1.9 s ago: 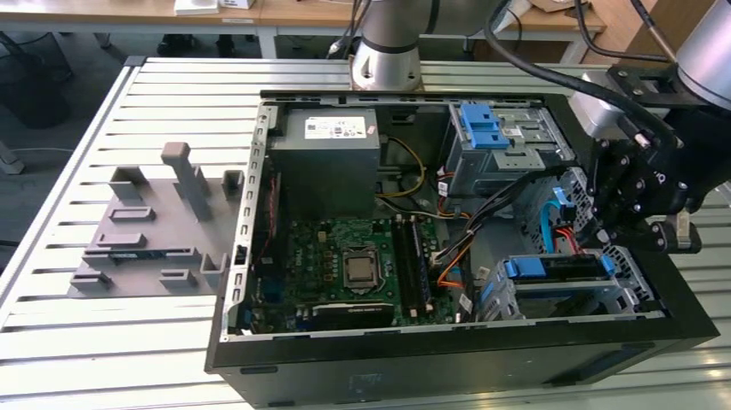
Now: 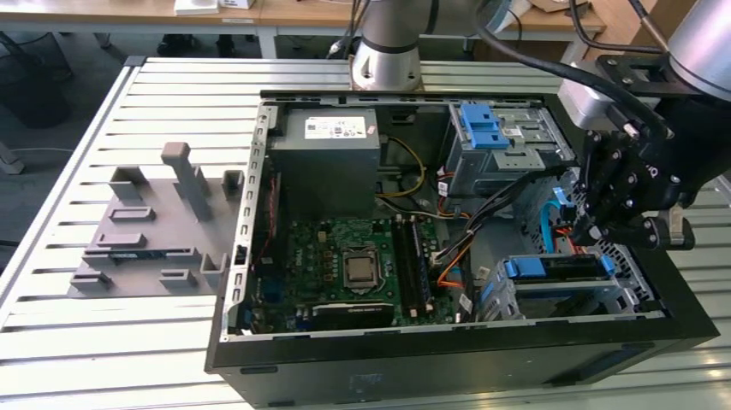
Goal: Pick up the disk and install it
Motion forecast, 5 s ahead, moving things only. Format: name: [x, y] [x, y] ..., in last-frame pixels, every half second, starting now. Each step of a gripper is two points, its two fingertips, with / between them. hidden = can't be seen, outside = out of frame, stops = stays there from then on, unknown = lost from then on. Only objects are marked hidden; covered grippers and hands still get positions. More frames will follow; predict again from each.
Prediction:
gripper: [583, 239]/[583, 240] [583, 235]/[583, 235] [578, 234]/[578, 235] [573, 234]/[573, 234] [575, 230]/[575, 230] [576, 225]/[576, 226] [574, 221]/[574, 222] [571, 215]/[571, 216] [570, 209]/[570, 210] [567, 204]/[567, 204] [566, 202]/[566, 203]

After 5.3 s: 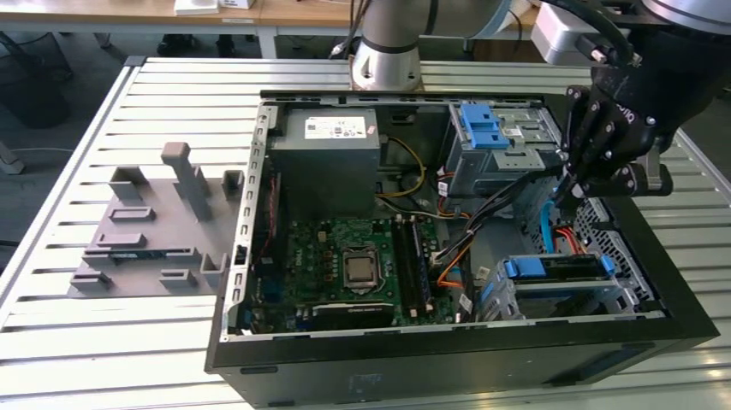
gripper: [566, 202]/[566, 203] [562, 197]/[565, 203] [562, 198]/[565, 205] [560, 197]/[566, 209] [560, 201]/[566, 213] [560, 204]/[566, 216] [559, 207]/[565, 219] [558, 209]/[565, 221] [560, 211]/[563, 216] [559, 212]/[562, 217] [555, 205]/[557, 210]

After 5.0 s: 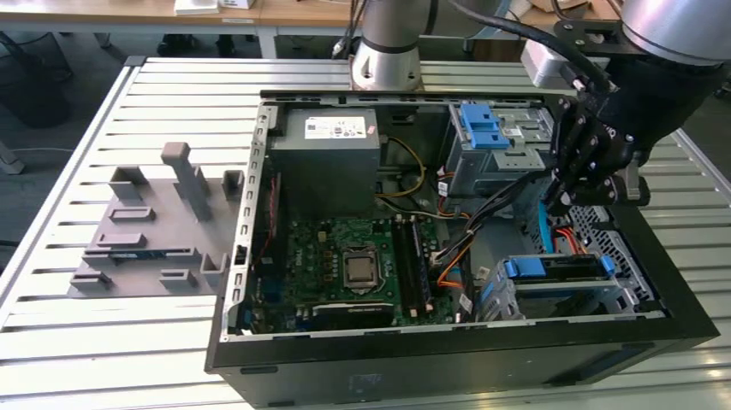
blue SATA cable: [548, 219] [549, 221] [551, 223] [551, 224] [551, 226] [552, 229] stops
gripper: [555, 205]/[557, 210] [554, 208]/[555, 213] [557, 221]/[559, 226] [557, 225]/[559, 231] [557, 227]/[559, 232] [558, 236]/[560, 241] [560, 243]/[562, 249] stops

